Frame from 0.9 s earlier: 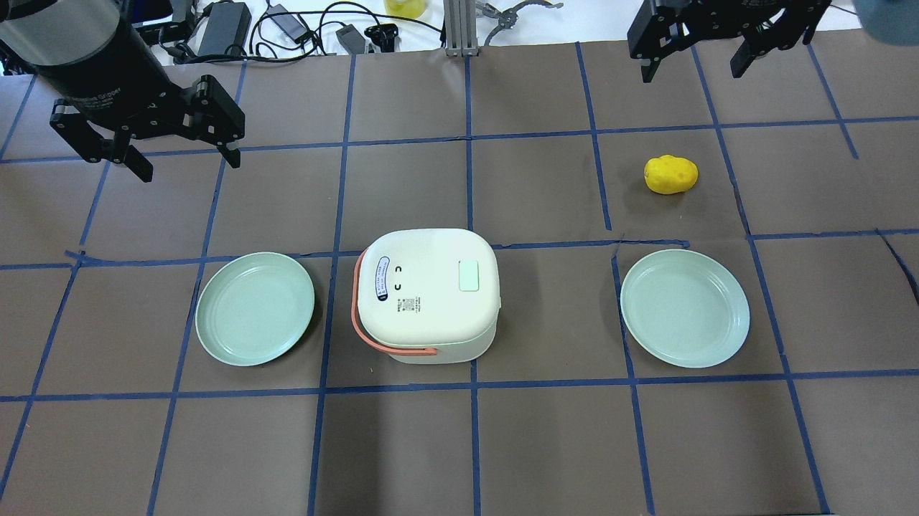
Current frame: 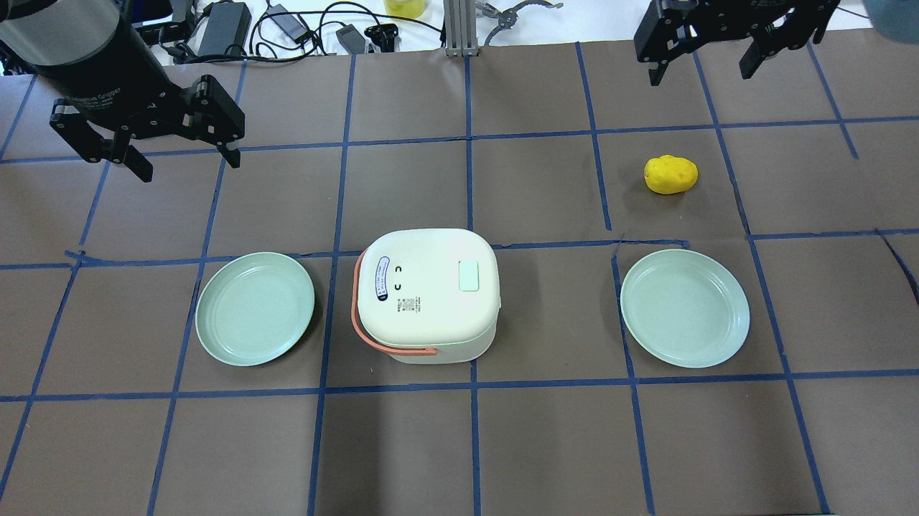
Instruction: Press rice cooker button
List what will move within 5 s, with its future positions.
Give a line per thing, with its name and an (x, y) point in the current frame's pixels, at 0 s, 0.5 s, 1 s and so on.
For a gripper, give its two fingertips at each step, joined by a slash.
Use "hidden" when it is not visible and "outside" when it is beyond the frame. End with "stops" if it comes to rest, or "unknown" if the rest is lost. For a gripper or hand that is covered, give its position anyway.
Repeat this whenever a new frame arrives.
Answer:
white rice cooker lid: (428, 287) (428, 287) (428, 287) (428, 287) (428, 287) (428, 287) (428, 287) (427, 284) (425, 280) (383, 263) (347, 258)
robot's right gripper: (656, 77)/(741, 72) (644, 84)/(728, 79) (555, 114)/(635, 118) (474, 177)/(548, 174) (460, 247)/(506, 242) (468, 279)/(468, 279) (465, 283)/(466, 283) (467, 283)/(467, 283) (470, 259)/(470, 259) (502, 189)/(538, 184) (590, 97)/(667, 82)

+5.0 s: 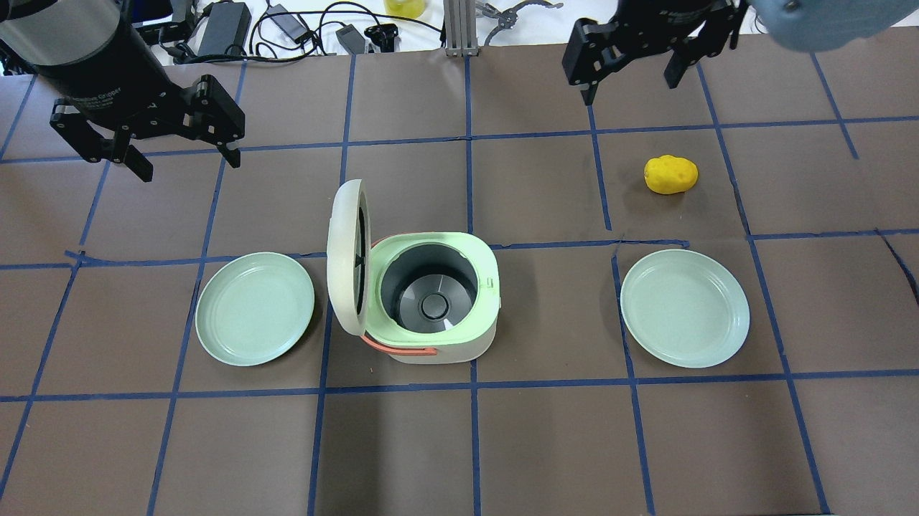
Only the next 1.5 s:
robot's right gripper: (590, 97)/(667, 82) (654, 72)/(733, 56) (645, 68)/(725, 60) (649, 66)/(732, 62)

